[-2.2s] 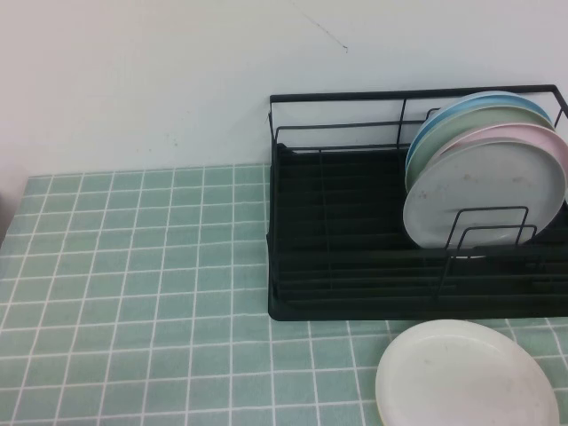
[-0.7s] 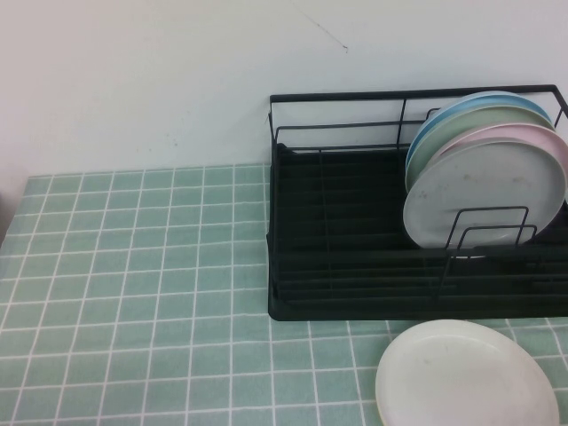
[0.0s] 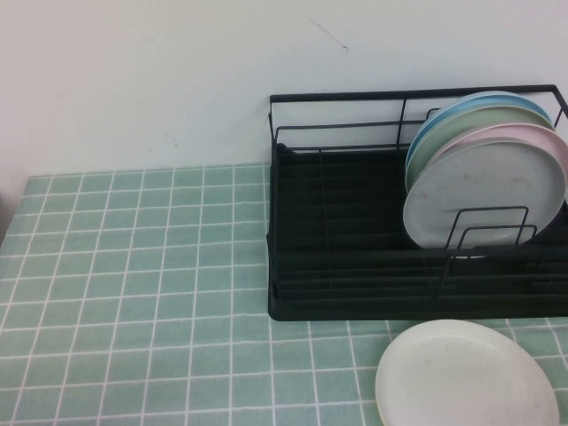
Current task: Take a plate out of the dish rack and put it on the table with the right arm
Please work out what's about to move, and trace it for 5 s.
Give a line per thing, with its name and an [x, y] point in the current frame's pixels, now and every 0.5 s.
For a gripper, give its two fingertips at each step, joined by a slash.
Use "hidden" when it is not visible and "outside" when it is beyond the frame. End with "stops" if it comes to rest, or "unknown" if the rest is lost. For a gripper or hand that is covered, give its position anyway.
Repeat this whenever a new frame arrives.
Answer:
grey plate: [485, 198] [485, 198] [485, 198] [485, 198] [485, 198] [484, 199] [483, 200] [489, 144] [525, 211] [528, 276] [500, 334]
right gripper: outside outside outside outside [536, 169]/[552, 139] [526, 165]/[539, 142] [526, 156]/[535, 144] [557, 100]/[563, 97] outside outside outside

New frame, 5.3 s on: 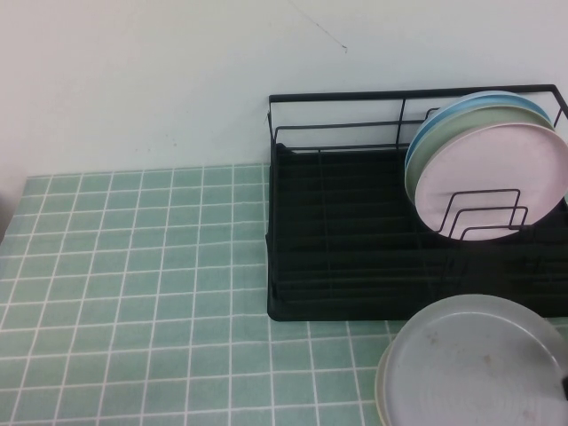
grey plate: [482, 372] [477, 376] [474, 382] [471, 384] stops
right gripper: [563, 383]/[566, 392] [553, 389]/[558, 399] [546, 385]/[552, 398] [542, 383]/[548, 397] outside outside outside outside outside outside outside

